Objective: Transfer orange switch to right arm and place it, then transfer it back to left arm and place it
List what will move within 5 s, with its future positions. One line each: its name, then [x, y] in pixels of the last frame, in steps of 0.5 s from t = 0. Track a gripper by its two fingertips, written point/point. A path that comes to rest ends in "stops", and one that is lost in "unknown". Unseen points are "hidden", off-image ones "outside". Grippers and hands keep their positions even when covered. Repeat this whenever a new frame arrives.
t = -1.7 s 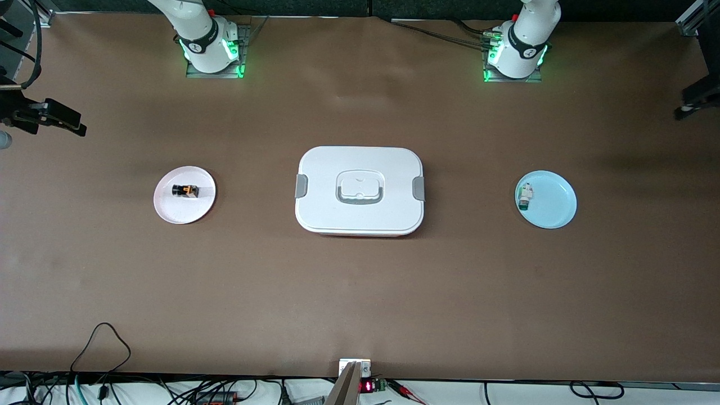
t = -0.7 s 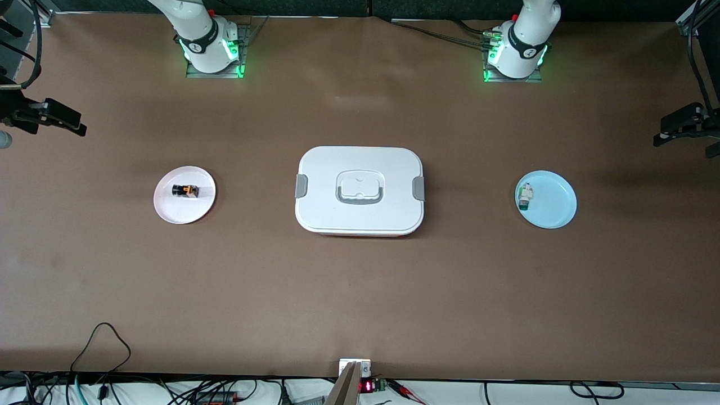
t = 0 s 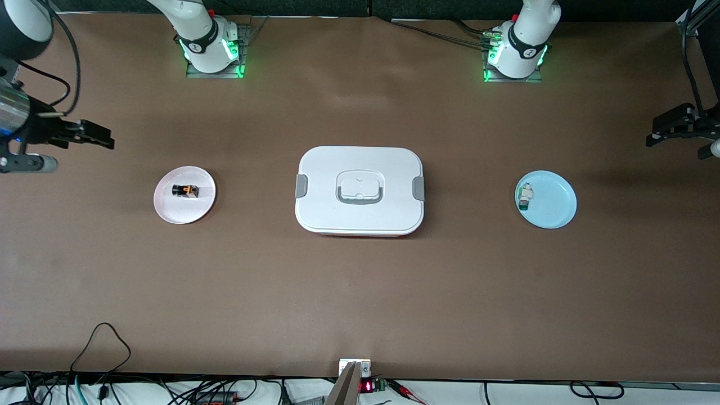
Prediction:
robot's left gripper: [649, 143]/[697, 154] [642, 130]/[690, 142] [635, 120]/[683, 132] [628, 121]/[675, 133] [634, 121]/[681, 133] [636, 122]/[683, 130] [631, 120]/[677, 123] [617, 118]/[664, 124] stops
robot's right gripper: [68, 144]/[110, 145] [87, 158]/[127, 159] [110, 168]/[148, 167] [145, 179]/[177, 178] [158, 180]/[188, 179] [161, 188]/[191, 187] [160, 191]/[190, 190] [162, 191]/[191, 191] [164, 193]/[193, 192] [168, 193]/[197, 191] [171, 192]/[200, 190]

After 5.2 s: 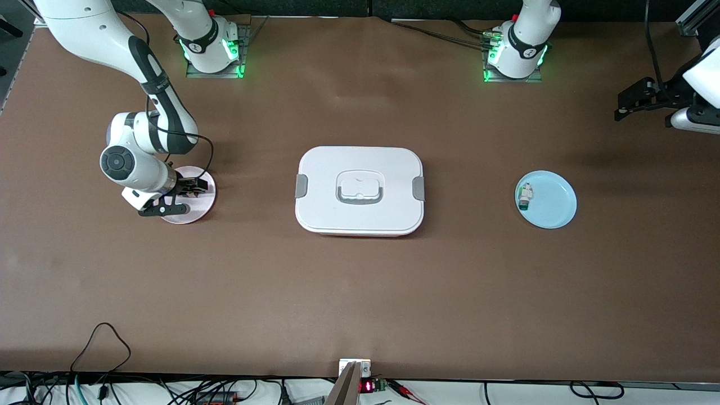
orange and black switch: [186, 191] [186, 191] [183, 185] [169, 164] [175, 154] [219, 151] [266, 134] [287, 145] [322, 147] [366, 145] [375, 147]
robot's left gripper: [617, 117]/[664, 123] [616, 117]/[663, 123] [616, 117]/[663, 123] [617, 117]/[663, 123] [617, 117]/[664, 123] [618, 117]/[664, 123] [571, 90]/[612, 102] [494, 103]/[514, 115] [453, 150]/[459, 153] [396, 159]/[400, 157] [383, 151]/[388, 148]
robot's right gripper: [172, 192]/[201, 190] [173, 196]/[194, 191] [173, 196]/[195, 190] [160, 174]/[185, 164] [166, 164]/[191, 148] [213, 173]/[233, 144] [272, 154]/[282, 118] [298, 165]/[300, 129] [333, 166]/[332, 129] [378, 162]/[377, 125] [383, 165]/[384, 129]

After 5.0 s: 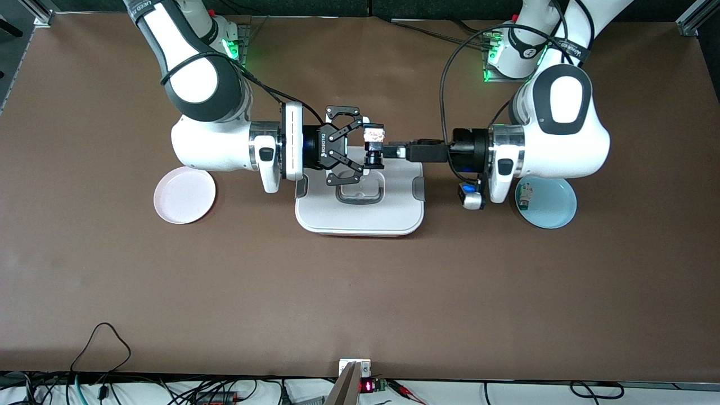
orange and black switch: [375, 147] [375, 148] [374, 149] [374, 151] [379, 150] [418, 142] [477, 153] [516, 175] [541, 187] [548, 191] [548, 194]
robot's left gripper: [383, 152]/[388, 148] [369, 137]/[376, 135] [367, 135]/[370, 135] [367, 136]/[370, 135] [369, 136]/[372, 135] [415, 125]/[420, 130] [488, 139]/[493, 150] [535, 167]/[538, 179] [550, 182]/[552, 192] [560, 185]/[562, 195] [555, 190]/[557, 200]
robot's right gripper: [383, 165]/[384, 129] [384, 165]/[384, 129] [383, 166]/[383, 129] [381, 169]/[381, 126] [379, 170]/[380, 123] [335, 187]/[340, 141] [264, 201]/[276, 162] [221, 185]/[240, 162] [172, 155]/[204, 145] [93, 143]/[136, 137] [40, 150]/[87, 150]

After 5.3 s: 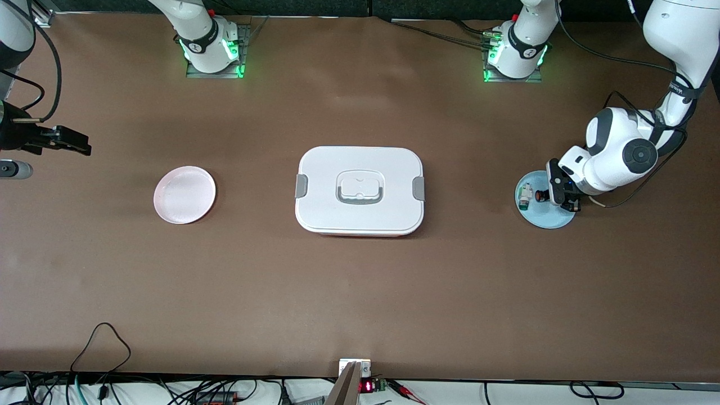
robot's left gripper: [555, 191]/[556, 201] [555, 191]/[556, 201] [558, 185]/[563, 213] [563, 176]/[579, 203] [567, 161]/[598, 181] [592, 146]/[634, 156] [601, 134]/[647, 140] [597, 132]/[643, 139] [598, 126]/[643, 137] [584, 124]/[629, 137] [597, 121]/[644, 132]
robot's right gripper: [42, 150]/[87, 151] [46, 146]/[91, 149] [42, 138]/[87, 141] stops

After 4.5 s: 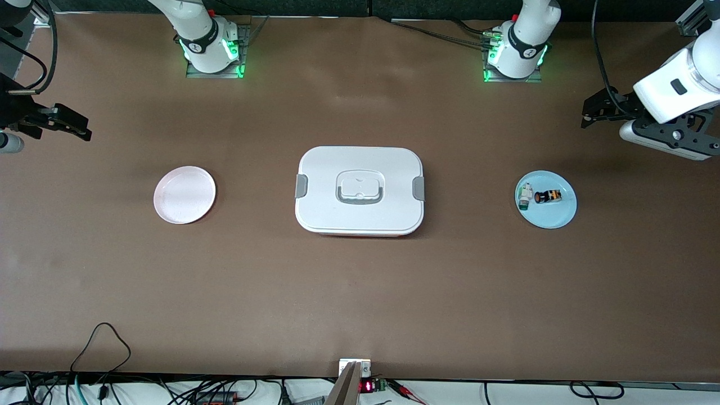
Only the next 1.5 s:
robot's left gripper: [584, 124]/[629, 137] [598, 122]/[645, 132] stops

